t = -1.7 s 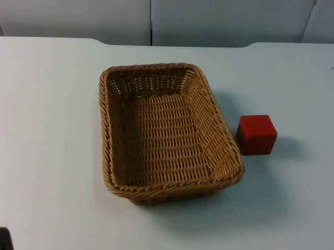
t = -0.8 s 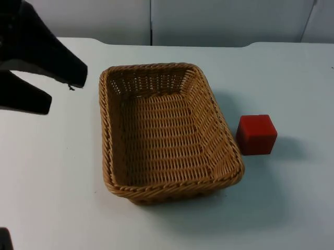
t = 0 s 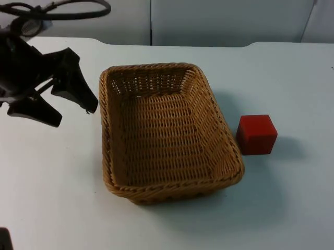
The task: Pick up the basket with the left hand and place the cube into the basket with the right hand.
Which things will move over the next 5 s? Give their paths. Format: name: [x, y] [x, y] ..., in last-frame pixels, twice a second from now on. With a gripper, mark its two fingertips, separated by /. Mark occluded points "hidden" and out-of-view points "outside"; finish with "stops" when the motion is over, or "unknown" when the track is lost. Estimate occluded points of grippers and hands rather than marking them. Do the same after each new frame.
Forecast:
brown wicker basket: [166, 133] [160, 130] [153, 127] [150, 118] [151, 101] [153, 96] stops
left gripper: [94, 108]/[58, 121] [101, 107]/[75, 116] [107, 107]/[91, 110] [111, 99]/[99, 99] [111, 83]/[98, 84] [113, 80]/[99, 82] stops

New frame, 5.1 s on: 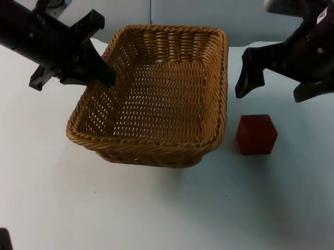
brown wicker basket: [153, 96] [153, 96] [153, 96] [153, 96] [153, 96] [153, 97] [152, 98] [154, 93] [163, 101] [173, 124] [172, 126]
red cube: [256, 135] [272, 121] [288, 106] [242, 84] [179, 59] [160, 56] [150, 59] [145, 57] [150, 66] [157, 90] [157, 91]
left gripper: [113, 80]/[99, 82] [113, 80]/[99, 82] [113, 80]/[99, 82] [113, 80]/[99, 82] [113, 80]/[99, 82] [112, 80]/[99, 82] [112, 81]/[98, 82] [113, 77]/[100, 79] [121, 87]/[109, 89] [131, 106]/[115, 114] [130, 99]/[105, 120]
right gripper: [239, 95]/[296, 98] [256, 99]/[300, 98] [273, 102]/[304, 99] [227, 83]/[255, 78] [166, 58]/[193, 51] outside outside outside outside outside outside

